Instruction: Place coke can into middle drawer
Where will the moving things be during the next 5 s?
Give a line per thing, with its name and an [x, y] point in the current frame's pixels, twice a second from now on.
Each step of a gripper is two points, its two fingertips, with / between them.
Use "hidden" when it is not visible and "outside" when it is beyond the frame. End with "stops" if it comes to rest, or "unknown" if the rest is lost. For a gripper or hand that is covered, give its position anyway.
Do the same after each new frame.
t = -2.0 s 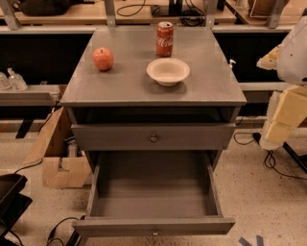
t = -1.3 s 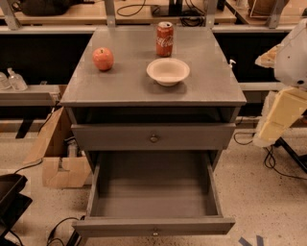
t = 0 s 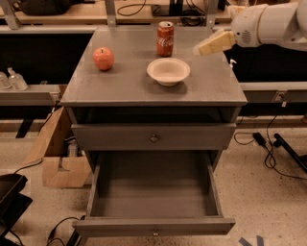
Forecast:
red coke can: [165, 39] [165, 39] [165, 39] [165, 39] [165, 39] [165, 39] [165, 39] [160, 39] [160, 39] [161, 33] [165, 25]
robot gripper: [195, 51]/[229, 9] [194, 50]/[229, 10] [185, 49]/[220, 14] [170, 47]/[203, 18] [157, 41]/[192, 19] [149, 37]/[184, 20] [143, 36]/[172, 24] [146, 35]/[154, 30] [147, 35]/[153, 31] [148, 29]/[154, 24] [152, 21]/[157, 16]

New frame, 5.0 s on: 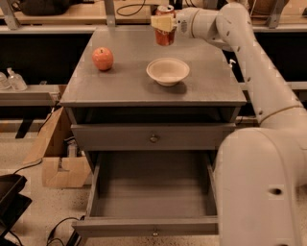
red coke can: [165, 25] [170, 22] [170, 27] [170, 36] [168, 40] [171, 61] [175, 82] [175, 126] [172, 135] [163, 149] [155, 161]
robot gripper: [152, 21]/[157, 16] [155, 18]/[162, 11] [153, 25]/[161, 16] [154, 36]/[162, 24] [153, 40]/[160, 28] [156, 62]/[165, 46] [159, 84]/[169, 64] [160, 128]/[167, 109] [157, 137]/[164, 118] [148, 151]/[155, 134] [142, 165]/[149, 148]

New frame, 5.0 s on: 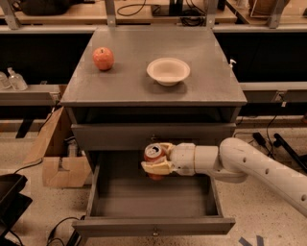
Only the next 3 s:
red coke can: [155, 161] [150, 171] [142, 181] [132, 187] [122, 193] stops
robot gripper: [142, 165]/[149, 148] [138, 175]/[144, 160] [131, 185]/[137, 170] [121, 191]/[127, 176] [111, 197]/[117, 183] [110, 197]/[117, 182] [108, 198]/[118, 180]

